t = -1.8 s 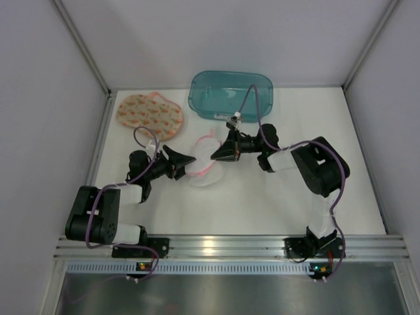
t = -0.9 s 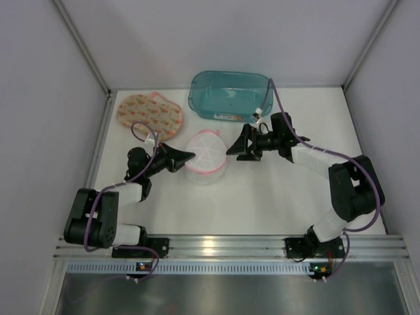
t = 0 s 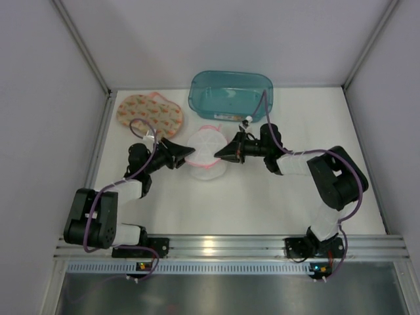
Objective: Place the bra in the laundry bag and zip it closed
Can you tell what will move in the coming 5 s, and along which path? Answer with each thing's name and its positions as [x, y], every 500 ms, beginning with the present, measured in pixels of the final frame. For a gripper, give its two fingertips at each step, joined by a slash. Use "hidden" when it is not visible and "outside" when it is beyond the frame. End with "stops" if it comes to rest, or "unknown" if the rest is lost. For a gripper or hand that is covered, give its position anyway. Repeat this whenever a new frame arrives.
white mesh laundry bag with pink trim: [207, 153] [209, 154] [207, 159] [205, 163] [205, 164] [204, 164] [204, 164] [204, 164] [202, 165] [200, 171] [199, 179]
robot's left gripper: [193, 153]/[194, 149] [179, 139]/[185, 148] [211, 187]/[205, 194] [211, 185]/[202, 191] [207, 186]/[198, 191] [205, 188]/[200, 191] [200, 188]/[200, 188] [204, 188]/[204, 188] [204, 193]/[204, 193] [198, 198]/[198, 198] [205, 199]/[205, 199]
robot's right gripper: [215, 155]/[215, 155] [216, 154]/[216, 154] [213, 165]/[213, 165] [207, 172]/[207, 172] [207, 173]/[207, 173] [206, 172]/[207, 172] [207, 172]/[207, 172] [210, 167]/[210, 167] [210, 165]/[210, 165] [211, 165]/[211, 166] [212, 151]/[221, 157]

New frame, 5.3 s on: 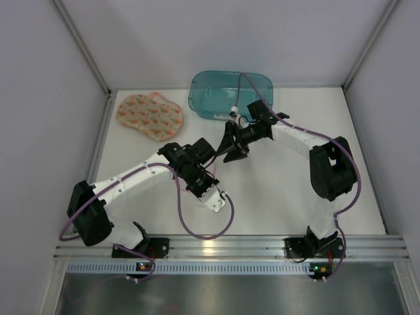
white mesh laundry bag with pink trim: [199, 179] [199, 182] [205, 179] [200, 179] [202, 180] [203, 181] [204, 181] [204, 178] [203, 176] [203, 173] [205, 169]
robot's left gripper: [210, 195]/[210, 195] [214, 192]/[214, 192] [211, 198]/[211, 198] [217, 194]/[217, 194] [223, 186]/[223, 186] [216, 199]/[216, 199] [219, 195]/[219, 195] [225, 182]/[225, 182] [224, 184]/[224, 184] [220, 191]/[220, 191] [222, 177]/[222, 177]
robot's right gripper: [215, 156]/[223, 162] [210, 172]/[210, 173] [211, 163]/[211, 163] [220, 154]/[227, 159] [214, 168]/[215, 168] [217, 160]/[217, 160] [216, 151]/[223, 157] [218, 163]/[224, 169] [215, 164]/[215, 164] [214, 156]/[220, 162] [218, 164]/[224, 170]

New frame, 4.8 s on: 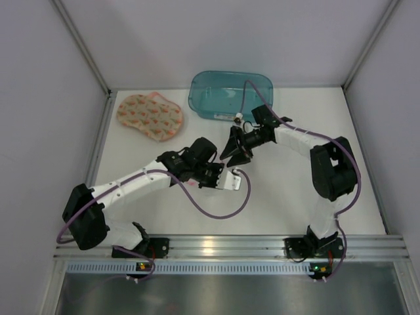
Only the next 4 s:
white mesh laundry bag with pink trim: [205, 169] [206, 170] [207, 171] [208, 170] [212, 161] [212, 162] [184, 162] [164, 162] [157, 161]
robot's left gripper: [222, 183]/[222, 183] [224, 178]/[224, 178] [216, 186]/[216, 186] [213, 189]/[212, 191] [202, 151]/[208, 172] [212, 151]/[223, 167] [195, 157]/[206, 171] [151, 161]/[166, 174] [154, 115]/[175, 125]
robot's right gripper: [220, 159]/[226, 166] [214, 165]/[218, 170] [214, 162]/[214, 162] [215, 164]/[215, 164] [227, 163]/[227, 163] [237, 155]/[251, 157] [262, 143]/[277, 145] [264, 146]/[280, 147] [271, 136]/[288, 134]

